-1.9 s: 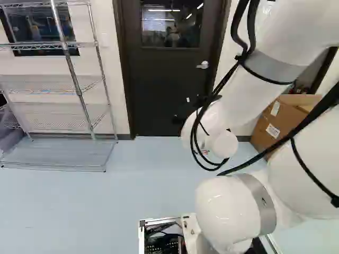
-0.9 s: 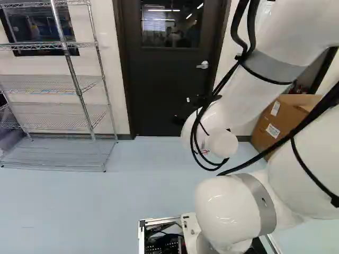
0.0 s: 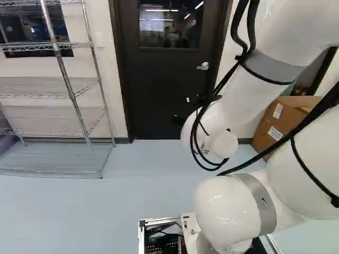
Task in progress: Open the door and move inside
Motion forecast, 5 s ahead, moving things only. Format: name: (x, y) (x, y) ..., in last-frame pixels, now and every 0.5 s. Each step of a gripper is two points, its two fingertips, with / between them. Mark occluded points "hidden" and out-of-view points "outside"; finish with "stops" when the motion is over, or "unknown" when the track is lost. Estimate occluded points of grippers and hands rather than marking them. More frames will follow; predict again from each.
dark door with window: (168, 68) (149, 71) (127, 76) (123, 79) (123, 83) (111, 89) (114, 93) stops
robot's right gripper: (175, 115)/(198, 114) (175, 115)/(198, 114) (175, 115)/(198, 114) (175, 115)/(198, 114) (175, 115)/(198, 114) (175, 115)/(198, 114) (175, 115)/(198, 114) (175, 115)/(198, 114) (175, 110)/(198, 109) (175, 103)/(198, 102) (176, 95)/(200, 94)

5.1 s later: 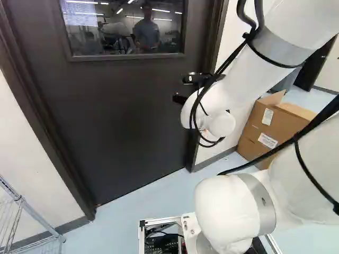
robot's right gripper: (177, 93)/(200, 93) (177, 84)/(200, 83) (176, 77)/(199, 73) (174, 76)/(195, 69) (170, 77)/(190, 68) (168, 80)/(186, 71) (165, 85)/(183, 77) (164, 91)/(181, 83) (163, 96)/(181, 88) (163, 101)/(180, 94) (163, 107)/(180, 100)

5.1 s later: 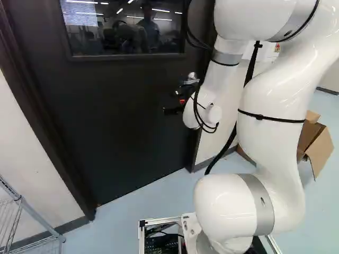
robot's right gripper: (163, 108)/(180, 101) (163, 108)/(180, 101) (164, 108)/(180, 101) (167, 106)/(185, 100) (167, 101)/(185, 94) (167, 96)/(186, 89) (168, 90)/(186, 83) (168, 84)/(187, 76) (169, 77)/(188, 69) stops

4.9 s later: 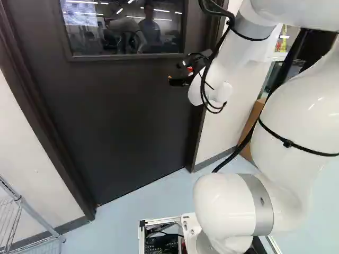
dark door with window: (114, 94) (114, 94) (114, 94) (114, 94) (113, 94) (112, 93) (110, 93) (110, 93) (110, 93) (109, 92) (106, 91)
robot's right gripper: (169, 76)/(188, 68) (168, 81)/(187, 73) (168, 86)/(186, 79) (168, 92)/(186, 85) (169, 96)/(186, 89) (169, 100)/(186, 94) (169, 100)/(186, 94) (165, 100)/(181, 94) (162, 98)/(178, 92) (159, 96)/(174, 90) (155, 94)/(169, 88)

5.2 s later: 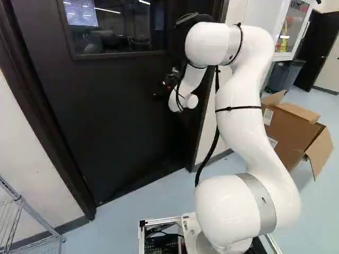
robot's right gripper: (153, 94)/(167, 87) (150, 92)/(163, 85) (149, 91)/(162, 85) (149, 92)/(163, 86) (151, 93)/(166, 87) (153, 94)/(169, 89) (156, 95)/(173, 92) (160, 97)/(178, 95) (165, 99)/(185, 98) (169, 101)/(190, 102) (169, 102)/(190, 102)

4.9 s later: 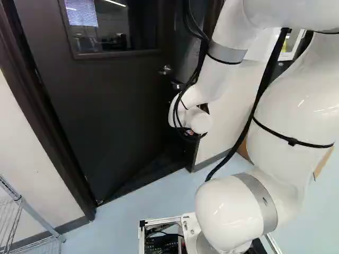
dark door with window: (101, 90) (100, 91) (99, 92) (100, 94) (99, 97) (94, 100) (93, 104) (95, 108) (98, 110) stops

